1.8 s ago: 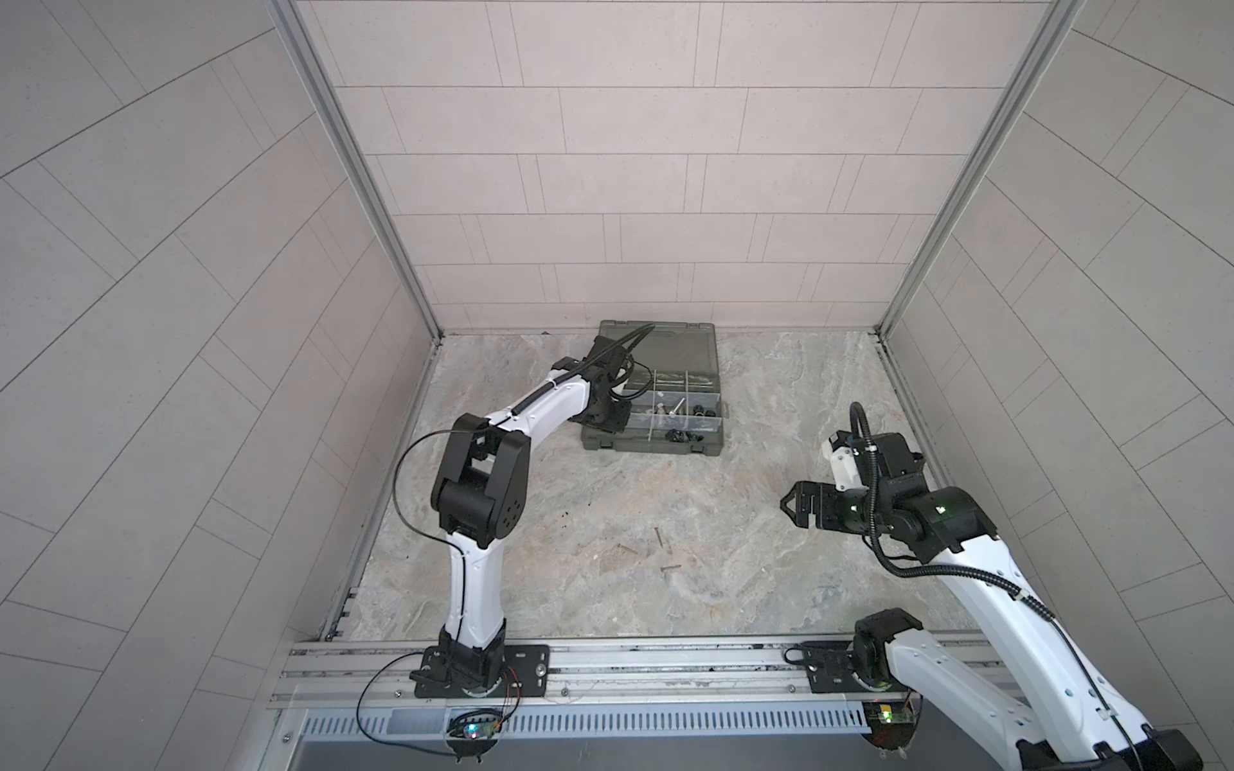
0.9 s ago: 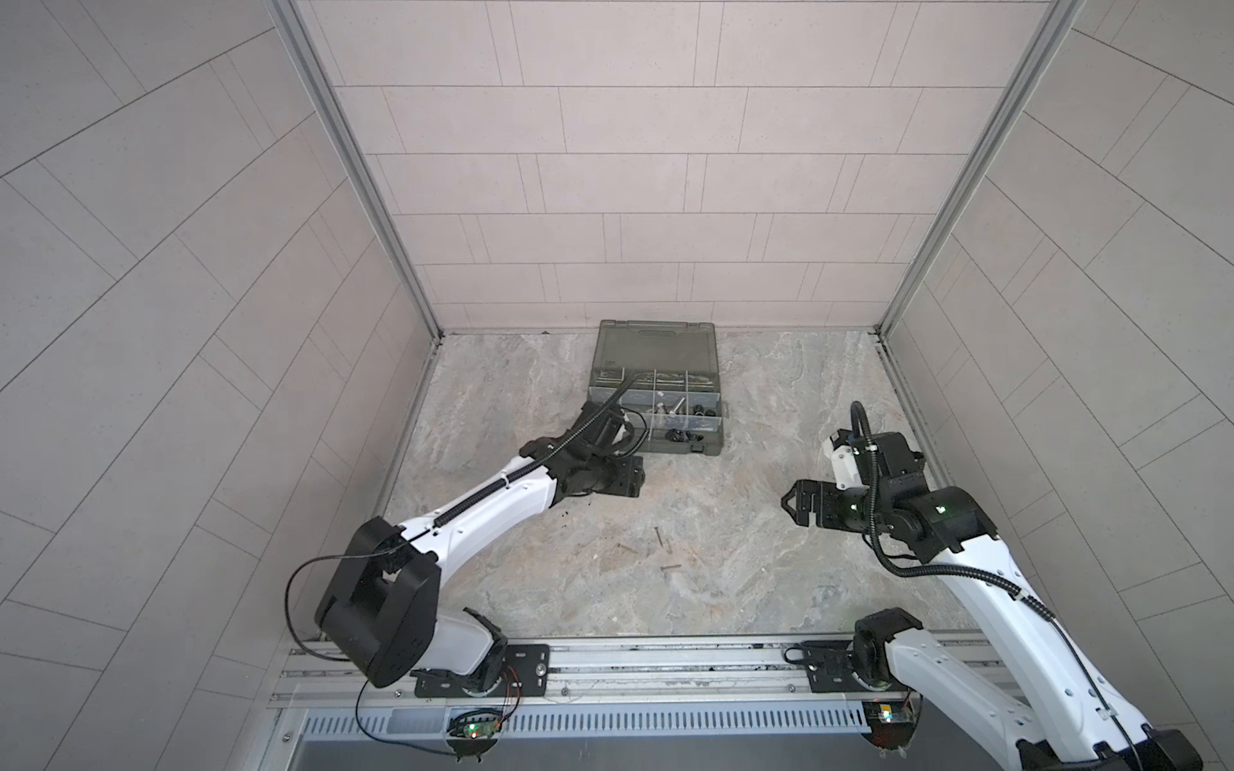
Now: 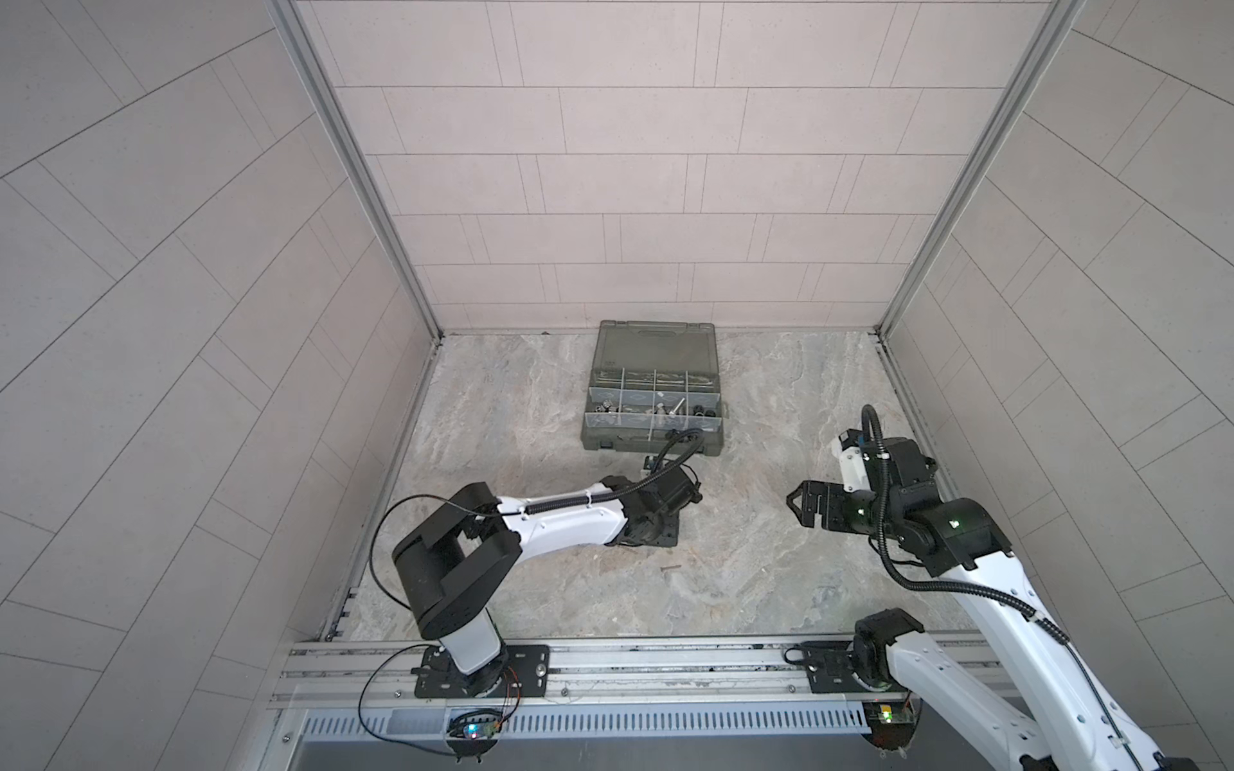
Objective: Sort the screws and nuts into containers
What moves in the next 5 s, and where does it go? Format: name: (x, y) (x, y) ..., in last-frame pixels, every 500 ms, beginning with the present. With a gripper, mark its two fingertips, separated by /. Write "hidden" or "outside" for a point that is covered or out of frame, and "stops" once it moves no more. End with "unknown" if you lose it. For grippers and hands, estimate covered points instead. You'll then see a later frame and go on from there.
left gripper: (650, 538)/(667, 540) (652, 536)/(667, 538) (654, 536)/(665, 538) (652, 528)/(660, 530) (635, 491)/(643, 493) (614, 449)/(622, 450) (598, 422)/(605, 422) (598, 421)/(605, 421) (596, 420)/(609, 420) (590, 441)/(605, 439) (607, 549)/(623, 555)
right gripper: (787, 501)/(802, 522) (787, 501)/(804, 524) (789, 501)/(806, 524) (787, 501)/(805, 524) (781, 501)/(799, 523) (760, 486)/(777, 506) (728, 459)/(746, 477) (711, 438)/(727, 455) (702, 426)/(715, 441) (710, 436)/(725, 453) (737, 466)/(754, 486)

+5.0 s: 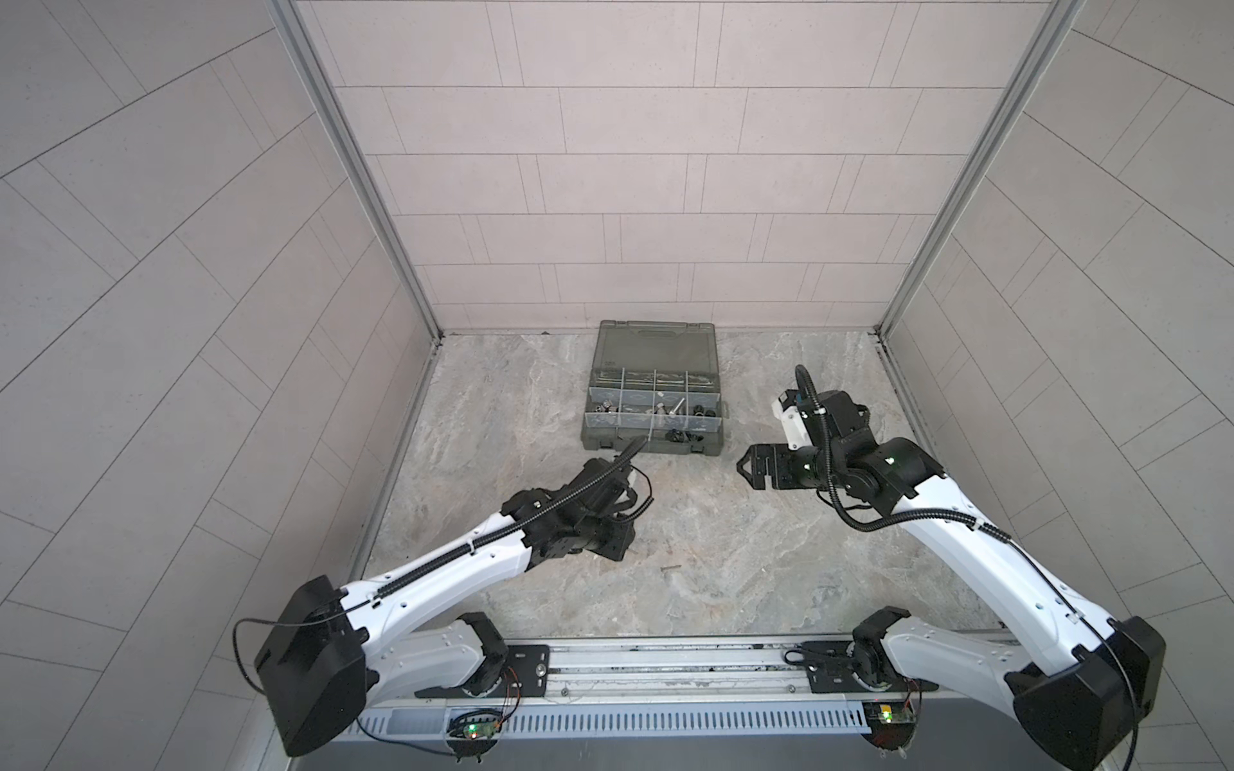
left gripper: (607, 549)/(623, 555) (646, 586)/(659, 574) (657, 579)/(670, 567) (664, 574)/(676, 563) (667, 570)/(674, 563) (665, 557)/(671, 551) (656, 499)/(661, 493) (627, 420)/(632, 420) (611, 422)/(617, 424) stops
right gripper: (737, 466)/(754, 486) (752, 480)/(769, 501) (763, 478)/(780, 498) (772, 476)/(789, 496) (775, 478)/(793, 497) (776, 475)/(794, 496) (771, 468)/(791, 490) (762, 459)/(783, 480) (735, 463)/(756, 482) (700, 432)/(713, 447) (694, 422)/(704, 439)

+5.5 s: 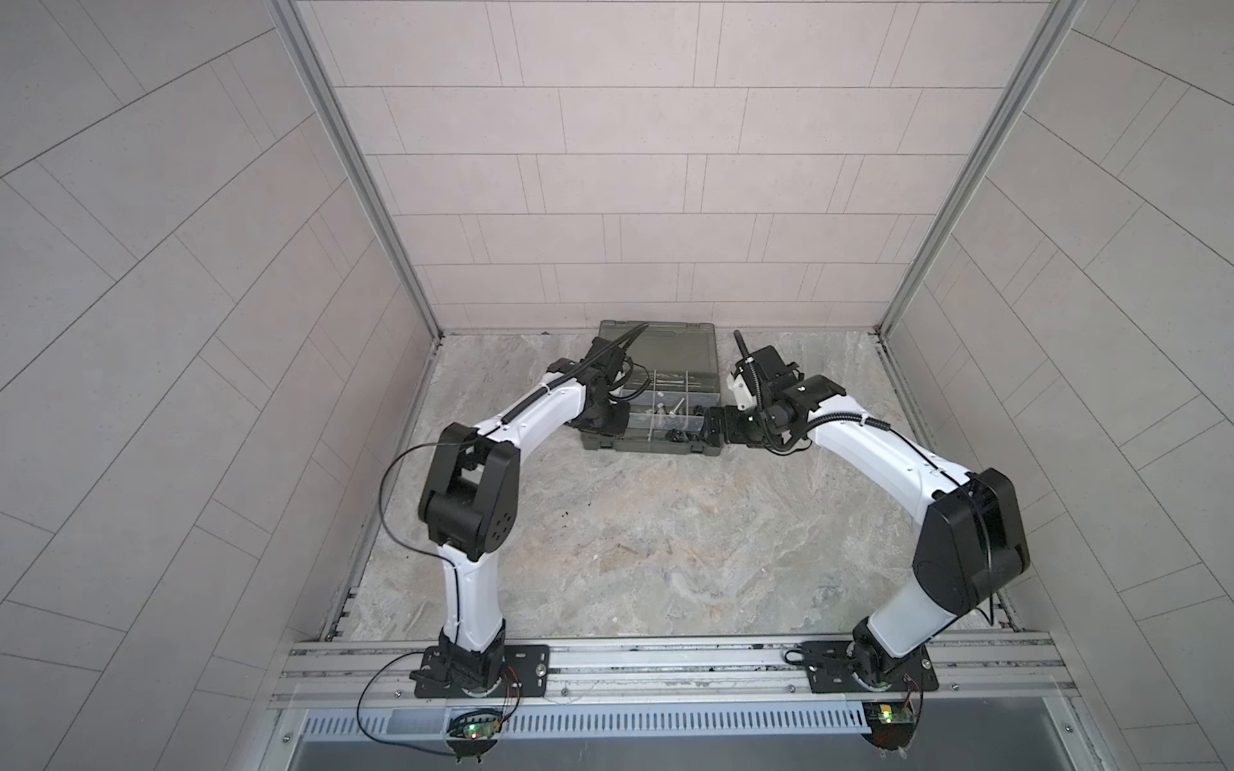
left gripper: (598, 426)/(611, 432) (577, 524)/(592, 520) (586, 567)/(604, 559) (609, 559)/(625, 551) (616, 557)/(633, 549) (619, 555)/(636, 547) (619, 553)/(634, 545) (621, 548)/(631, 544) (622, 544)/(630, 541) (617, 522)/(625, 520) (594, 461)/(602, 459)
right gripper: (700, 426)/(710, 443) (712, 447)/(721, 461) (723, 463)/(733, 478) (734, 470)/(742, 486) (740, 470)/(749, 485) (744, 470)/(752, 484) (744, 470)/(754, 486) (746, 470)/(755, 486) stops

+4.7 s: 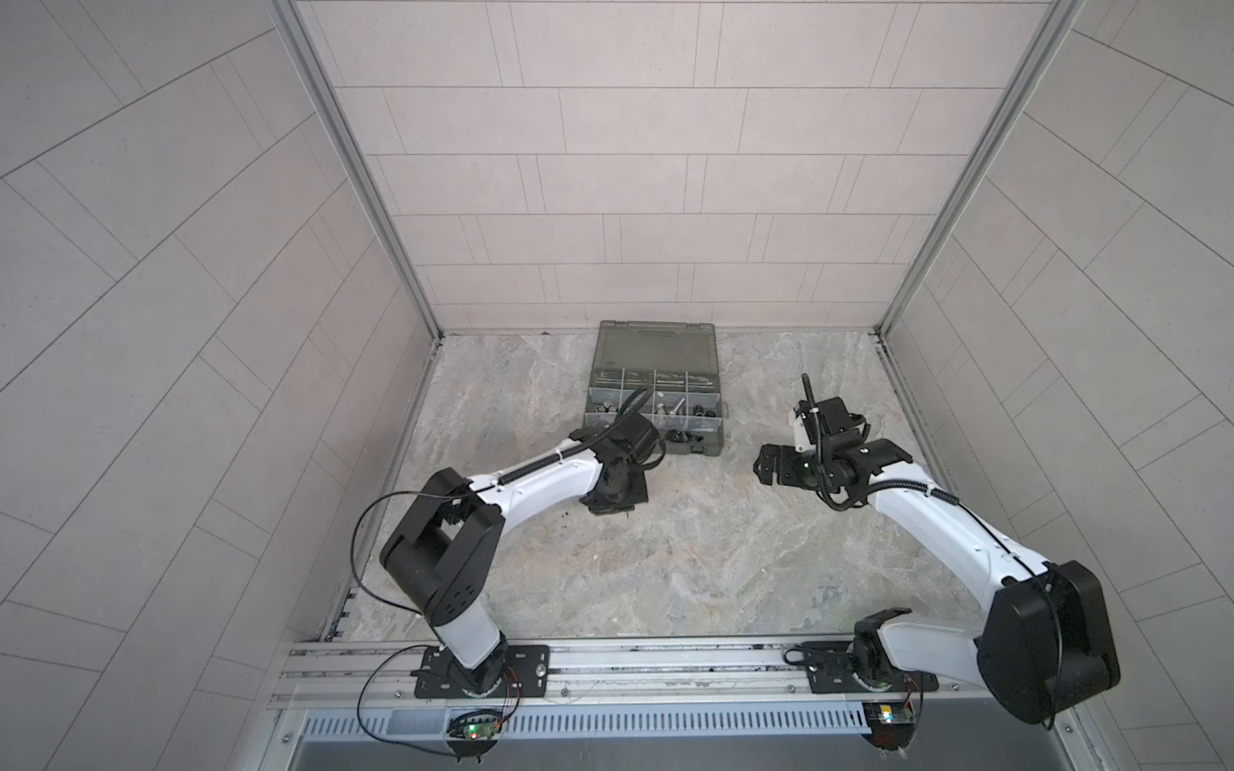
left gripper: (613, 509)/(621, 507) (590, 442)/(597, 440) (598, 426)/(605, 424) (600, 418)/(613, 414) (604, 409)/(619, 405) (534, 474)/(559, 471) (470, 474)/(509, 470) (456, 470)/(526, 458) (463, 461)/(533, 452) stops
right gripper: (754, 468)/(764, 484) (754, 469)/(764, 484) (754, 470)/(764, 484) (754, 470)/(764, 486) (754, 470)/(764, 486) (764, 458)/(772, 480) (769, 452)/(774, 476) (790, 442)/(794, 463) stops

